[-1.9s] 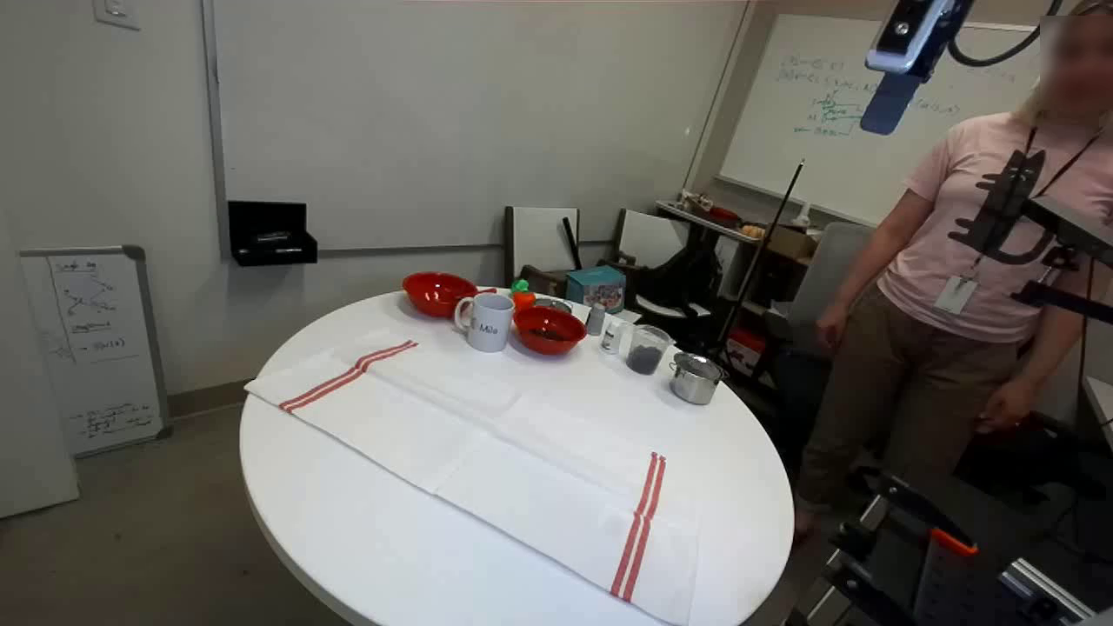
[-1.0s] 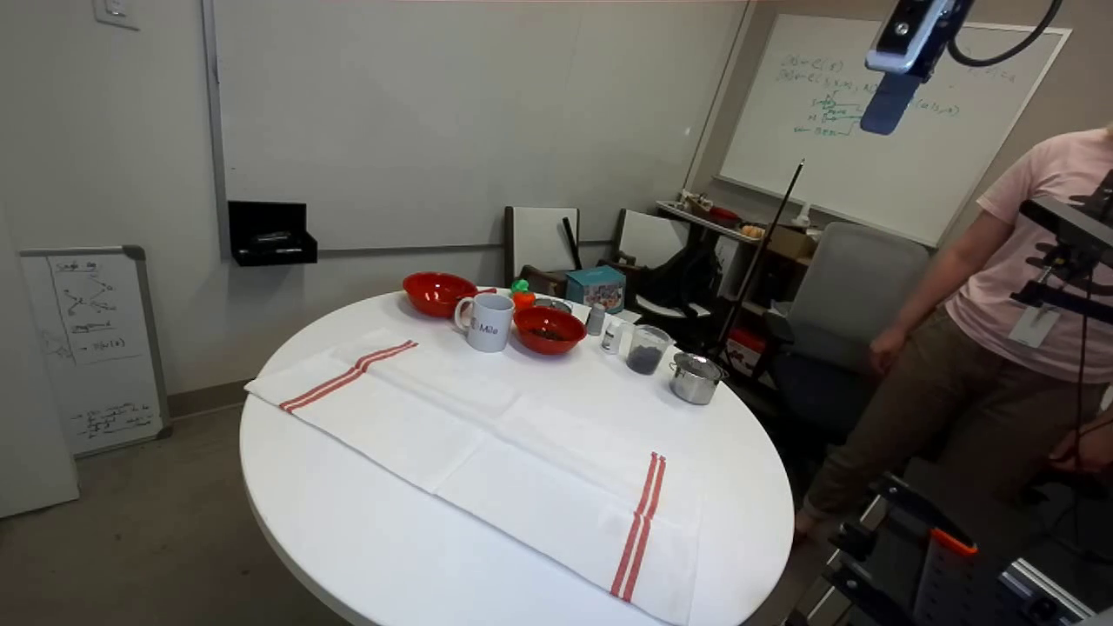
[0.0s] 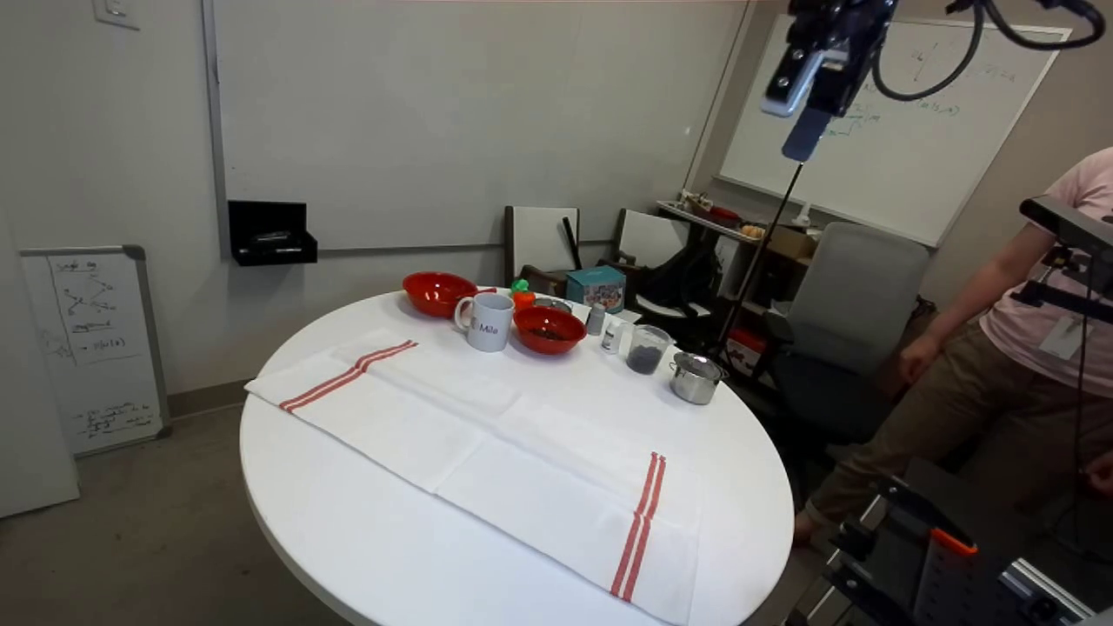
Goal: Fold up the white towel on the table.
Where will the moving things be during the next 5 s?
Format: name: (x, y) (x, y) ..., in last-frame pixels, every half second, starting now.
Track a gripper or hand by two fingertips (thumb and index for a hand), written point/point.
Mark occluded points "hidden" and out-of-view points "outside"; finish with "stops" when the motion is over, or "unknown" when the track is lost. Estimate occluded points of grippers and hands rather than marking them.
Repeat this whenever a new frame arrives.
gripper: (792, 154)/(772, 113) (711, 177)/(673, 144) (698, 181)/(658, 150) (689, 177)/(651, 161) (652, 220)/(614, 218) (612, 266)/(573, 270) (600, 281)/(562, 288) (597, 281)/(559, 288) (596, 291)/(562, 301) (574, 293)/(545, 308) (553, 323)/(524, 340)

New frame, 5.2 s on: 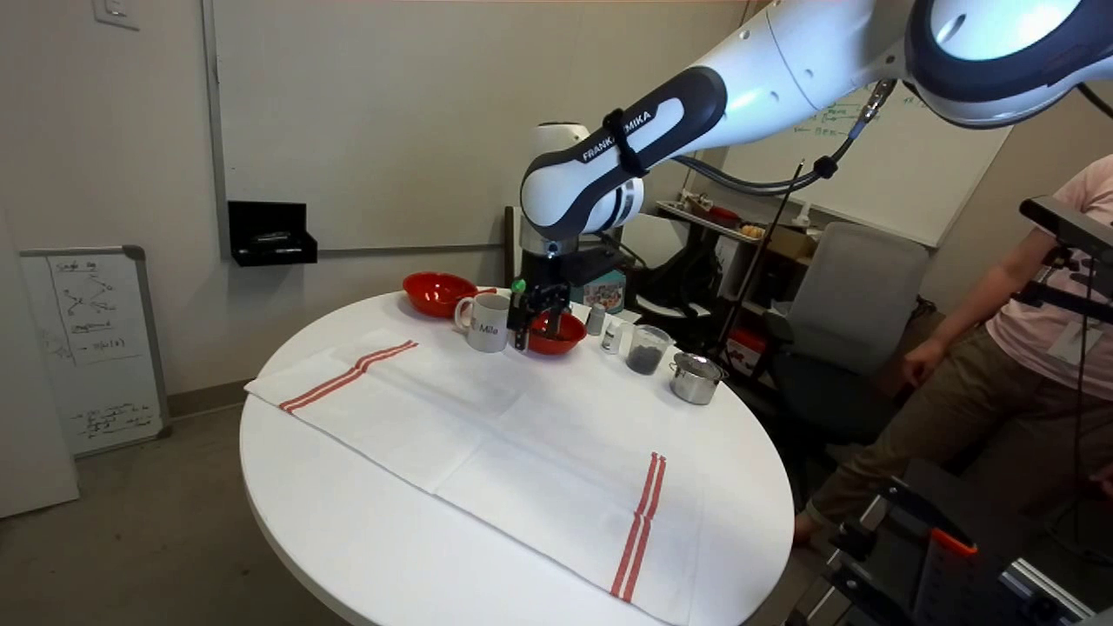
white towel with red stripes: (487, 456) (487, 456) (487, 456) (487, 456) (487, 456) (487, 456) (487, 456) (487, 453) (485, 442) (483, 410) (478, 410)
gripper: (551, 333)/(523, 351) (551, 359)/(522, 378) (550, 374)/(520, 393) (544, 385)/(515, 404) (535, 385)/(515, 398) (534, 390)/(519, 399) (536, 393)/(517, 405) (524, 395)/(522, 396) (523, 376)/(522, 376) (527, 328)/(526, 328) (503, 328)/(502, 328)

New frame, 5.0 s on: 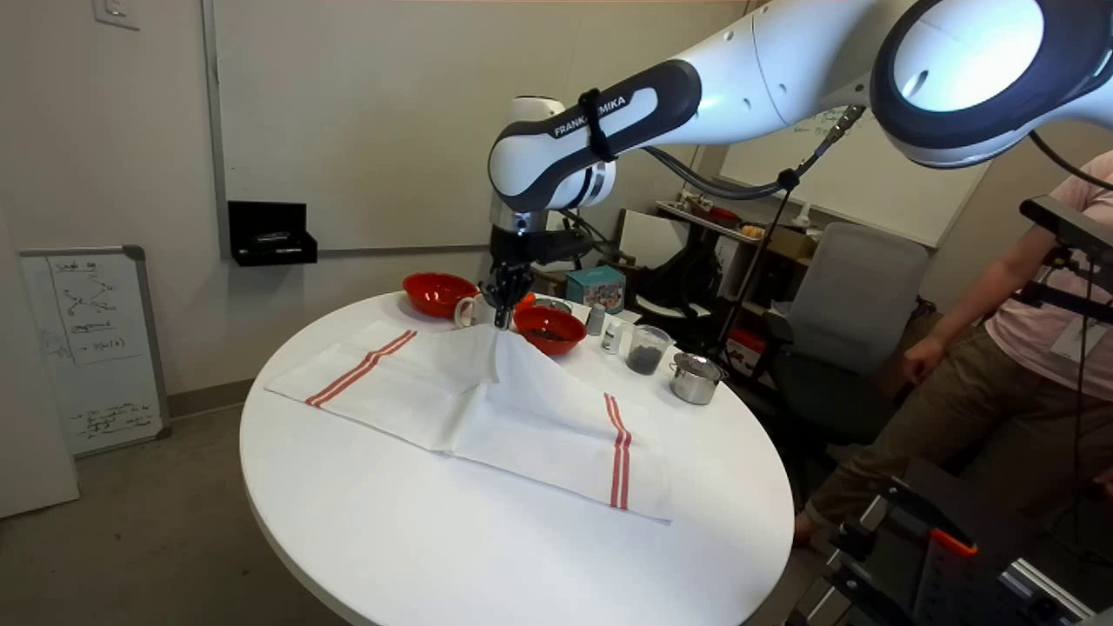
white towel with red stripes: (478, 410) (476, 414) (475, 421) (478, 433) (480, 437) (481, 442) stops
hand on the left: (922, 377)/(913, 386) (922, 377)/(913, 386) (922, 377)/(913, 386) (922, 377)/(913, 386) (921, 377)/(912, 386) (911, 374)/(902, 381) (881, 366)/(873, 373) (860, 361)/(852, 368) stops
hand on the right: (1099, 482)/(1108, 494) (1097, 481)/(1107, 494) (1095, 480)/(1106, 494) (1094, 480)/(1104, 494) (1094, 480)/(1104, 494) (1084, 471)/(1094, 486) (1050, 446)/(1058, 460) (1022, 429)/(1025, 442) stops
gripper: (503, 328)/(502, 328) (490, 346)/(489, 346) (499, 374)/(498, 374) (510, 413)/(509, 413) (485, 425)/(484, 426) (493, 452)/(492, 452) (493, 466)/(492, 467) (476, 479)/(474, 480) (478, 446)/(454, 465) (505, 360)/(466, 371) (540, 328)/(506, 335)

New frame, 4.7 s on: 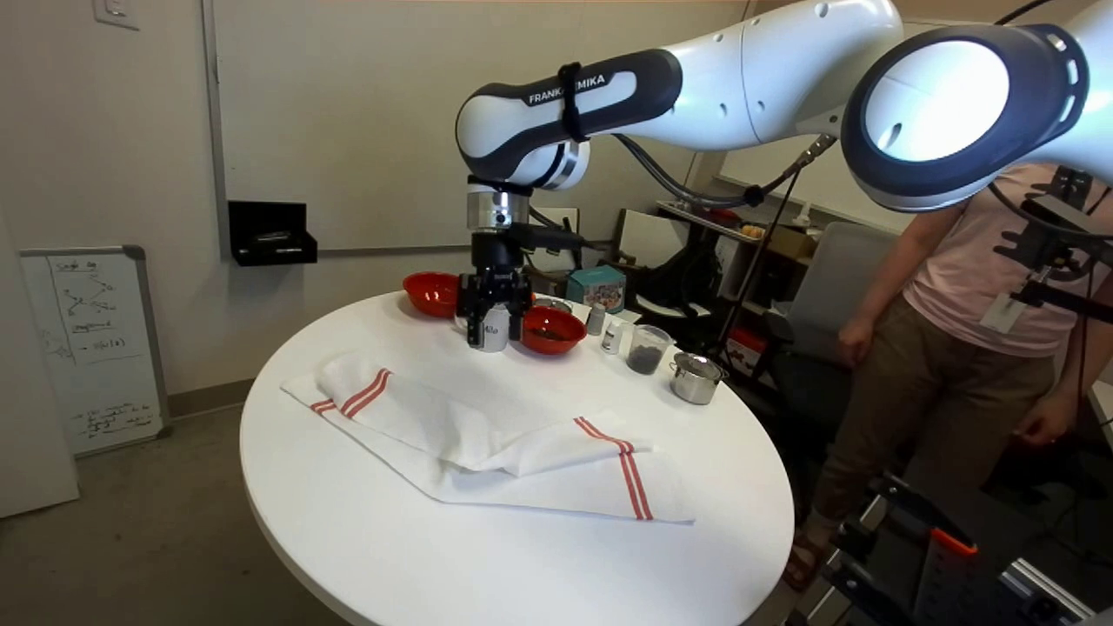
gripper: (516, 342)/(479, 351) (550, 330)/(514, 337) (580, 341)/(538, 344) (614, 353)/(568, 355) (653, 392)/(604, 394) (655, 391)/(607, 396) (642, 381)/(594, 385) (643, 382)/(596, 386) (643, 387)/(597, 391) (639, 392)/(595, 396) (639, 396)/(595, 398)

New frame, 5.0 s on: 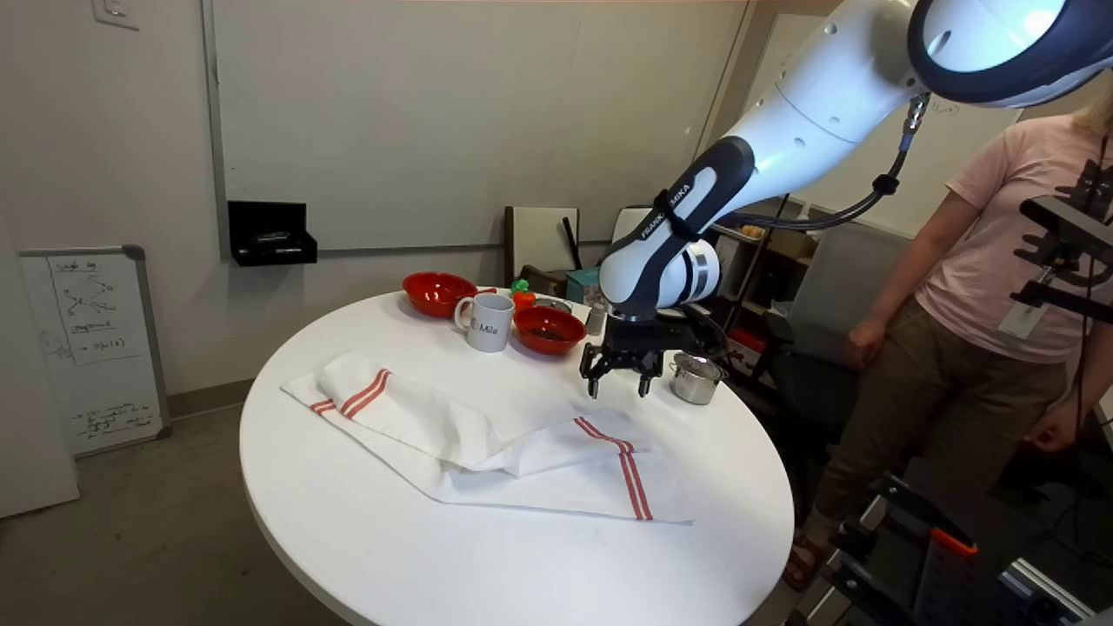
white towel with red stripes: (482, 447) (482, 447) (483, 446) (484, 446) (486, 445) (489, 443) (493, 442) (497, 444) (497, 454) (499, 461) (498, 464)
gripper: (639, 396)/(595, 398) (639, 398)/(594, 400) (632, 407)/(593, 408) (614, 409)/(601, 409) (610, 409)/(608, 409) (607, 396)/(605, 396) (614, 387)/(612, 387) (630, 395)/(628, 395) (659, 416)/(658, 416) (685, 434)/(684, 434) (687, 444)/(687, 445)

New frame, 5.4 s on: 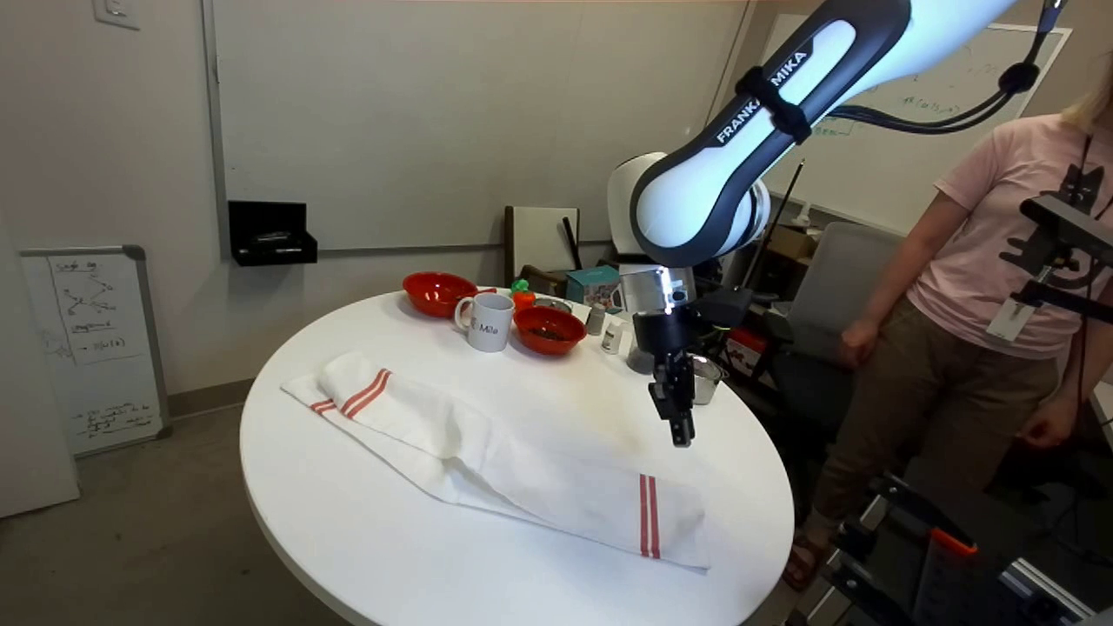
gripper: (687, 438)/(682, 446) (677, 386)/(648, 400) (664, 377)/(613, 383) (685, 425)/(626, 423) (687, 448)/(627, 436) (706, 467)/(644, 465) (717, 487)/(655, 480) (720, 498)/(661, 490) (705, 489)/(648, 482) (694, 485)/(641, 481) (708, 504)/(653, 496)

